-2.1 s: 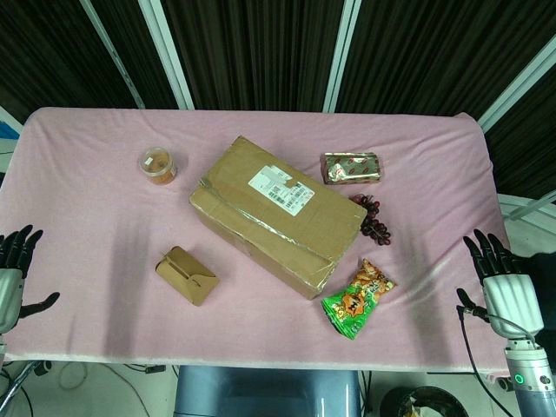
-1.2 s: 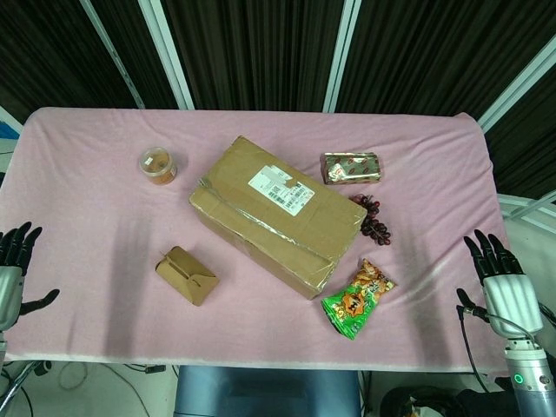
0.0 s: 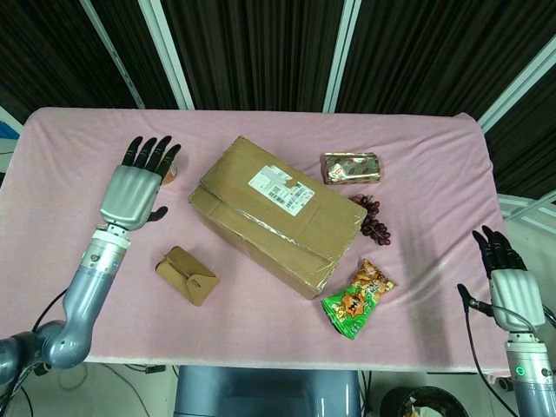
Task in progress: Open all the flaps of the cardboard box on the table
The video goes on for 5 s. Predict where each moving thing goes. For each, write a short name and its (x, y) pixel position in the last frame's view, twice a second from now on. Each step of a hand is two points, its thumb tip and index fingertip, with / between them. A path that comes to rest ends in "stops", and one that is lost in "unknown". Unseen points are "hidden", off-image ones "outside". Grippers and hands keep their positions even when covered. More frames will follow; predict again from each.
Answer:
large cardboard box: (278, 217) (278, 217) (279, 217) (282, 215) (281, 215) (281, 213) (284, 209) (286, 208) (281, 215) stops
left robot hand: (166, 208)/(180, 145) (195, 199)/(214, 140) (212, 194)/(234, 139) (224, 189)/(249, 134) (235, 180)/(260, 126) (261, 149)/(288, 95) (284, 128)/(308, 75) (303, 123)/(321, 70) (268, 138)/(284, 83) (181, 180)/(191, 115) (81, 230)/(64, 165)
right robot hand: (460, 285)/(473, 231) (460, 284)/(477, 230) (461, 283)/(478, 229) (461, 282)/(481, 228) (462, 282)/(482, 228) (463, 282)/(483, 229) (464, 282)/(486, 229) (465, 282)/(488, 229) (467, 281)/(489, 228) (468, 280)/(490, 227) (455, 272)/(475, 220)

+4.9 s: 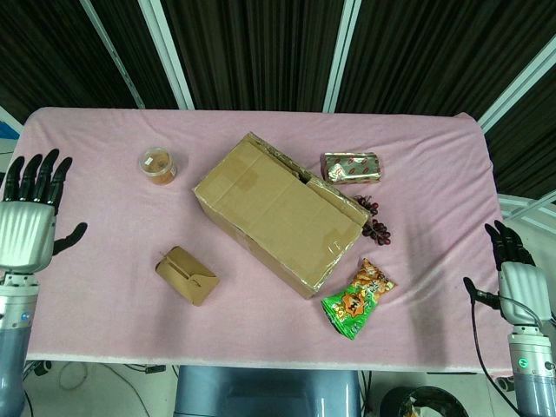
large cardboard box: (281, 215) (281, 215) (281, 215) (281, 215) (281, 215) (280, 216) (278, 217) (277, 217) (271, 224) (268, 230) (268, 231)
left robot hand: (85, 224)/(70, 159) (63, 251)/(37, 191) (66, 248)/(37, 188) (63, 248)/(33, 188) (61, 247)/(31, 187) (61, 247)/(30, 187) (61, 247)/(30, 187) (61, 247)/(31, 187) (61, 247)/(31, 187) (63, 245)/(33, 185) (77, 238)/(69, 175)
right robot hand: (465, 278)/(486, 225) (415, 246)/(433, 198) (358, 231)/(369, 190) (340, 232)/(352, 192) (338, 233)/(351, 193) (330, 237)/(341, 199) (318, 234)/(327, 195) (300, 243)/(302, 201) (279, 275)/(270, 230) (286, 287)/(277, 239) (362, 263)/(373, 207)

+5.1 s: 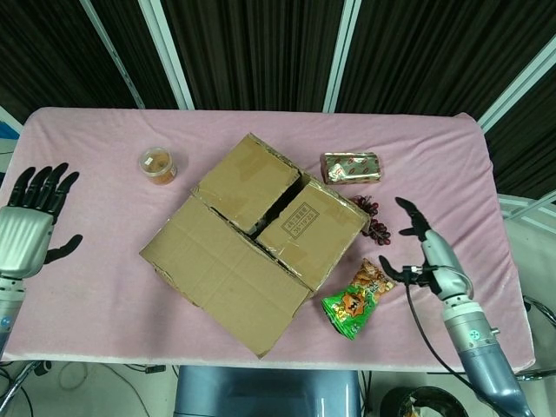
left robot hand: (81, 236)/(78, 173) (170, 221)/(193, 184) (230, 224)/(255, 208) (259, 236)/(281, 231) (255, 228)/(276, 219) (225, 205)/(245, 185) (165, 191)/(185, 170) (123, 195)/(139, 164) (94, 203)/(105, 150) (46, 238)/(20, 183) (39, 249)/(4, 197)
right robot hand: (381, 257)/(396, 199) (438, 252)/(464, 199) (454, 251)/(483, 200) (459, 247)/(490, 198) (456, 248)/(487, 199) (452, 250)/(482, 201) (450, 251)/(480, 202) (449, 252)/(478, 201) (446, 250)/(473, 199) (409, 231)/(407, 183) (340, 218)/(317, 189)

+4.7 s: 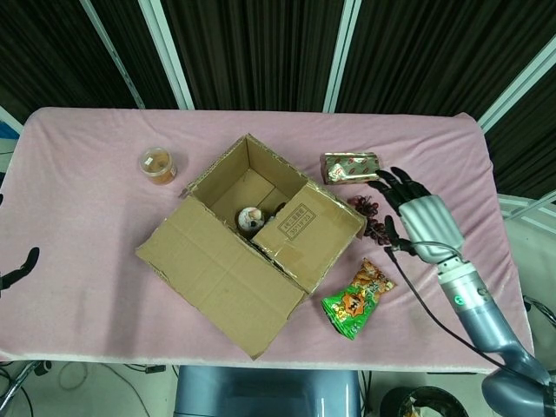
right robot hand: (387, 217)/(368, 182) (308, 219)/(282, 193) (285, 224)/(265, 206) (281, 226)/(264, 208) (281, 225)/(264, 202) (290, 225)/(273, 197) (300, 227)/(285, 200) (309, 229)/(296, 202) (313, 231)/(301, 203) (321, 231)/(310, 203) (342, 231)/(333, 202)

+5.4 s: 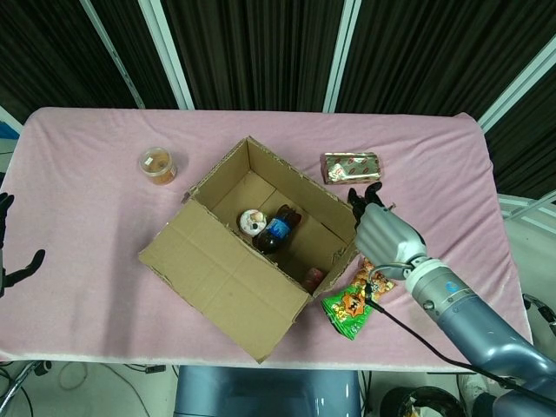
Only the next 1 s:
right robot hand: (361, 235)/(353, 206) (371, 244)/(360, 215) (388, 253)/(375, 225)

